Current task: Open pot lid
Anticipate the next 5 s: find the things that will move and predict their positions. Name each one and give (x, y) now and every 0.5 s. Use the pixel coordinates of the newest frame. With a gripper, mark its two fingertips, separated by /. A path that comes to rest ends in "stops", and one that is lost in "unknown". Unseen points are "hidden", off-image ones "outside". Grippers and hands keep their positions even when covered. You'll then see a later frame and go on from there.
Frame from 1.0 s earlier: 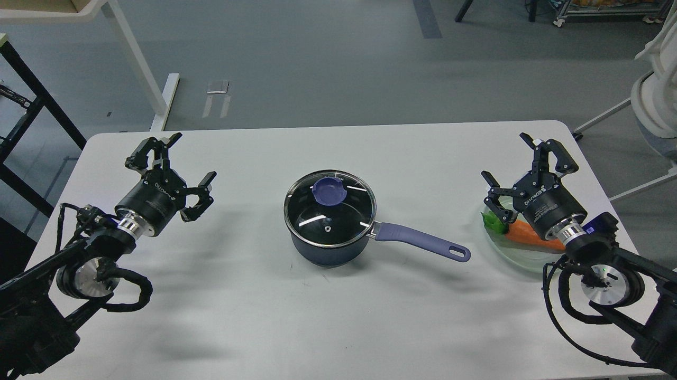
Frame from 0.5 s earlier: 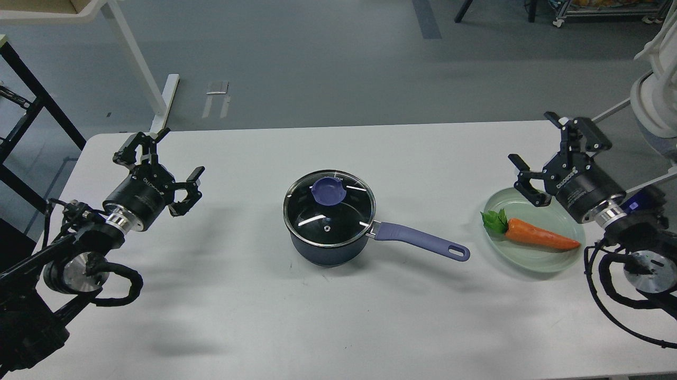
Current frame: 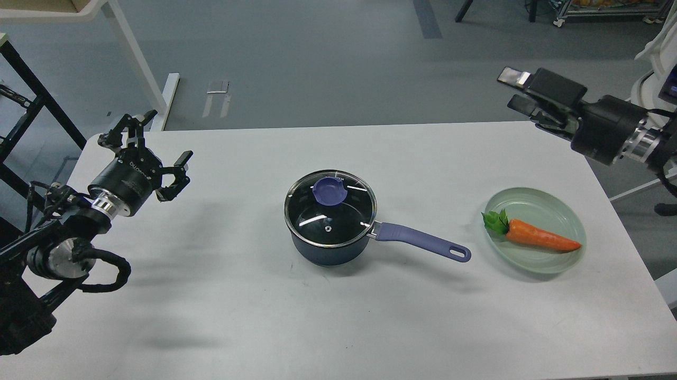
glass lid with blue knob: (330, 208) (330, 208) (330, 208) (330, 208) (330, 208) (329, 209) (328, 209) (326, 210) (323, 205) (224, 187) (171, 222)
robot's left gripper: (151, 112)/(184, 149) (153, 109)/(187, 146) (154, 108)/(189, 145) (155, 105)/(190, 142) (165, 69)/(189, 111) (324, 138)/(297, 119) (355, 200)/(337, 161) (348, 211)/(335, 185) (346, 198)/(340, 187) (243, 148)/(234, 137) (186, 203)/(176, 192)
robot's right gripper: (489, 84)/(502, 105) (419, 227)/(439, 197) (414, 257)/(424, 234) (418, 253)/(423, 240) (419, 252)/(423, 240) (418, 253)/(422, 240) (417, 254)/(421, 241) (415, 255)/(419, 242) stops

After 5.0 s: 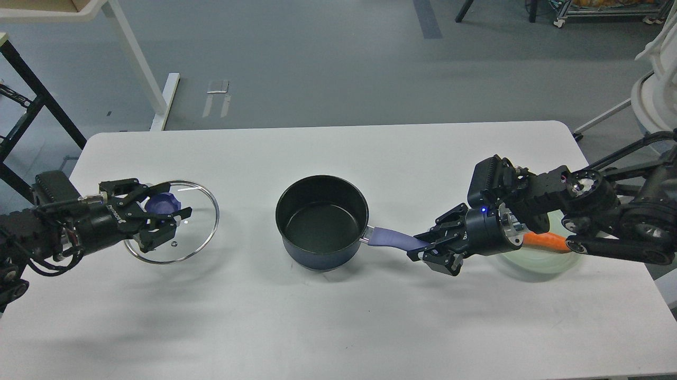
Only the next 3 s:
glass lid with blue knob: (171, 222) (160, 246) (153, 248) stops
robot's left gripper: (186, 203)/(176, 192) (177, 231)/(162, 216) (173, 238)/(149, 215) (180, 220)/(149, 199) (143, 77)/(152, 118) (149, 84)/(172, 126) (167, 91)/(191, 132)
robot's right gripper: (412, 258)/(417, 244) (413, 257)/(418, 244) (412, 257)/(417, 244) (412, 256)/(417, 243) (412, 257)/(417, 243) (418, 247)/(433, 212) (460, 100)/(475, 122)

